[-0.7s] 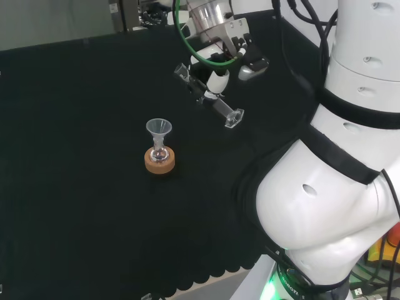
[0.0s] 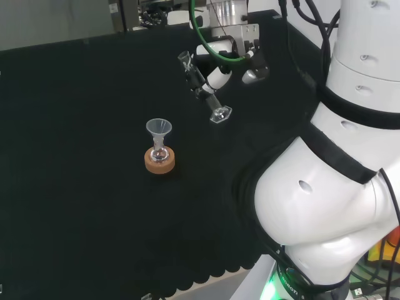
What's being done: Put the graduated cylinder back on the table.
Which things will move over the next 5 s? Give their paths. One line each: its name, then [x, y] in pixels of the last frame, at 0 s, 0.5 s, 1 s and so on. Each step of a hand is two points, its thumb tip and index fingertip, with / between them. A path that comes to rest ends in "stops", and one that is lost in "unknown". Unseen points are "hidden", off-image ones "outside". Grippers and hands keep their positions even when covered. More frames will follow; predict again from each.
clear graduated cylinder: [202, 86] [192, 83] [182, 80] [174, 83] [169, 86] [168, 88] [167, 90] [167, 91] [167, 94] stops
robot hand: [198, 94]/[189, 76] [188, 91]/[180, 73] [178, 88]/[171, 70] [170, 91]/[163, 73] [166, 94]/[160, 77] [164, 96]/[158, 79] [163, 97]/[157, 81] [163, 99]/[156, 83] [163, 101]/[157, 85] [164, 102]/[158, 87] [168, 102]/[160, 88]

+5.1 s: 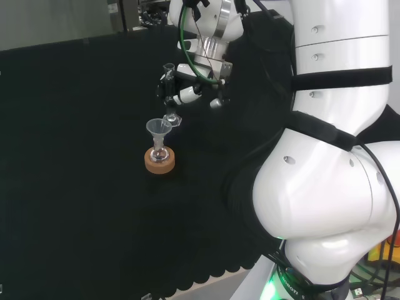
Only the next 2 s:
robot hand: [169, 102]/[160, 88] [168, 99]/[155, 81] [171, 91]/[159, 64] [186, 75]/[177, 45] [200, 58]/[194, 25]

